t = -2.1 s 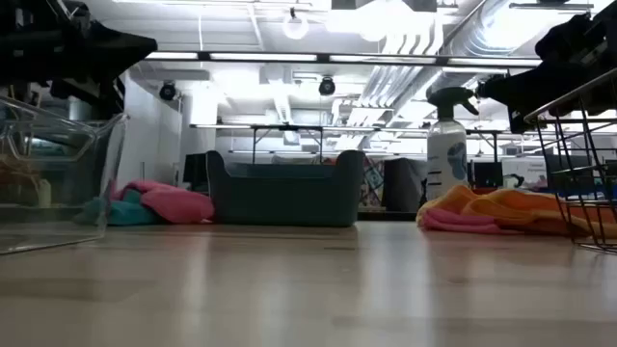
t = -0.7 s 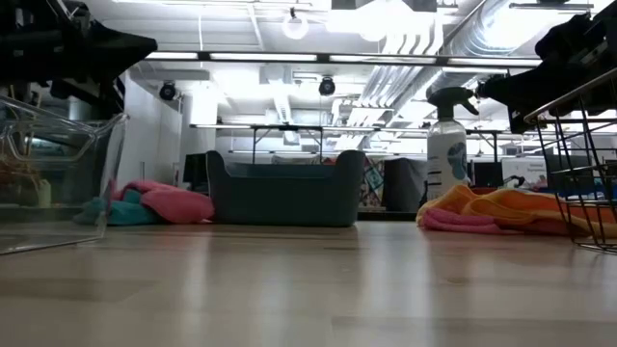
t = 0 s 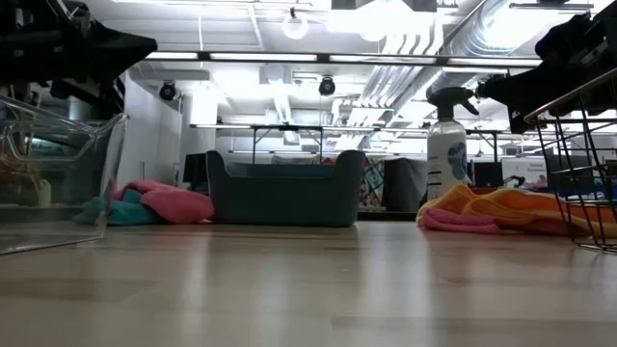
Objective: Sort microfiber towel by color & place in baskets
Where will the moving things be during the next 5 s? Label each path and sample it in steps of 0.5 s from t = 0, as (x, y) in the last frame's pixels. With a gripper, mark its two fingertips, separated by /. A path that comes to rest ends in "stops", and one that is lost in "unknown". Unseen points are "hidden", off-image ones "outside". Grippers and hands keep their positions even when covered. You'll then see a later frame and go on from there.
robot's right gripper: (481, 91)/(481, 91) (481, 91)/(481, 91) (481, 91)/(481, 91) (481, 91)/(481, 91) (481, 91)/(481, 91) (481, 91)/(481, 91) outside (417, 22)/(417, 22) (429, 156)/(440, 154) (453, 198)/(464, 187) (464, 192)/(465, 190)

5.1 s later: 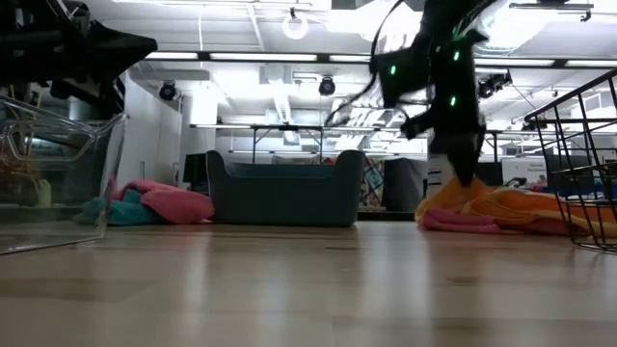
orange towel: (515, 209) (483, 113) hidden (609, 180) (610, 199) (610, 211) stops
robot's left gripper: (157, 46)/(157, 46) (157, 46)/(157, 46) (157, 46)/(157, 46) (157, 46)/(157, 46) (157, 46)/(157, 46) (157, 46)/(157, 46) (157, 46)/(157, 46) (157, 44)/(157, 44) outside outside outside
robot's right gripper: (465, 177)/(466, 176) outside outside outside outside outside outside/(525, 21) outside/(349, 6) outside/(348, 12) outside/(345, 18) outside/(347, 27)

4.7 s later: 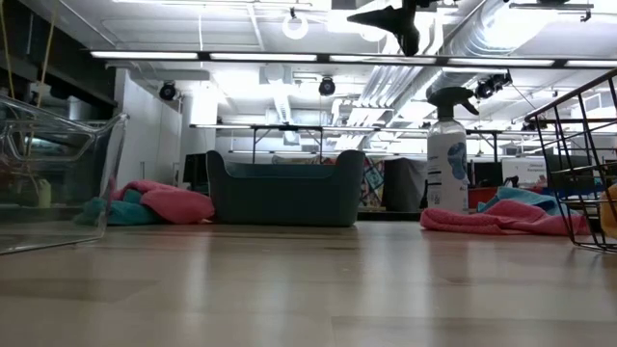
orange towel: hidden hidden hidden hidden hidden hidden (48, 46) (133, 39) (209, 43) (243, 39) (321, 45)
robot's right gripper: outside/(345, 20) outside/(349, 33) (347, 13)/(355, 48) (349, 22)/(358, 56) (349, 27)/(359, 60) (350, 27)/(359, 60) outside/(344, 7) outside outside outside outside

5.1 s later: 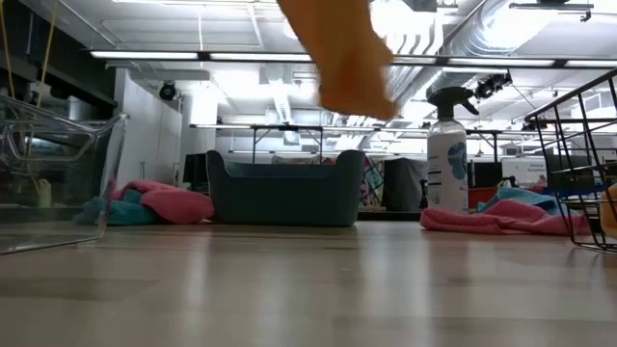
orange towel: (342, 48) (535, 13) (611, 134) (604, 118) (608, 177) (609, 189) stops
pink towel: (503, 220) (503, 220) (503, 220) (503, 220) (503, 220) (503, 220) (503, 220) (500, 220) (497, 220) (439, 164) (333, 23)
robot's right gripper: outside outside outside outside outside outside (516, 49)/(532, 65) (466, 190)/(498, 192) (461, 241)/(489, 235) (418, 113)/(418, 113) outside

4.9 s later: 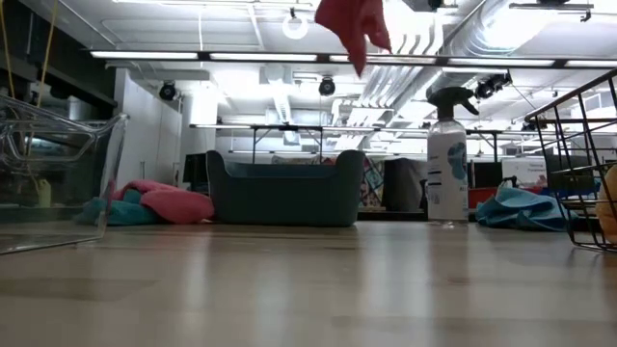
pink towel: (354, 19) (248, 37) (266, 32) (271, 22) (267, 18) (278, 11) (190, 7) (36, 5) (27, 33) (18, 99) (40, 162)
robot's left gripper: outside outside outside outside outside outside outside outside outside outside (181, 63)/(181, 42)
robot's right gripper: outside outside outside outside outside outside outside outside outside/(336, 11) stops

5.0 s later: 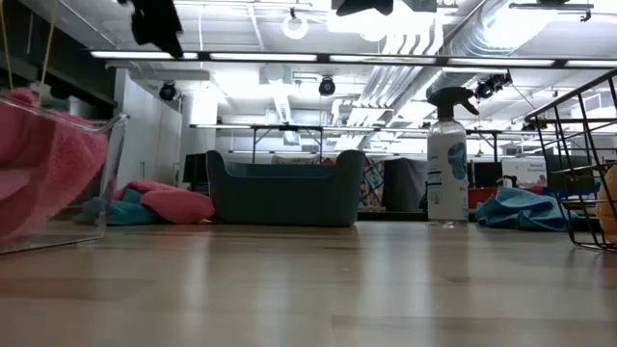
pink towel: (40, 162) (40, 162) (40, 162) (40, 162) (40, 162) (40, 162) (40, 165) (41, 174) stops
pink towel: (166, 201) (166, 201) (167, 202) (170, 188) (184, 104) (109, 48) (27, 57) (10, 80) (12, 91) (14, 97) (14, 98)
teal towel: (122, 211) (122, 211) (122, 211) (128, 210) (142, 202) (134, 209) stops
robot's left gripper: (181, 63)/(181, 42) (181, 163)/(176, 163) (178, 190)/(175, 199) (185, 196)/(185, 198) (188, 33)/(188, 33) outside outside outside outside outside outside
robot's right gripper: outside/(338, 15) outside/(340, 18) (326, 17)/(335, 33) (327, 3)/(335, 24) outside/(333, 6) outside/(330, 5) outside/(333, 16) stops

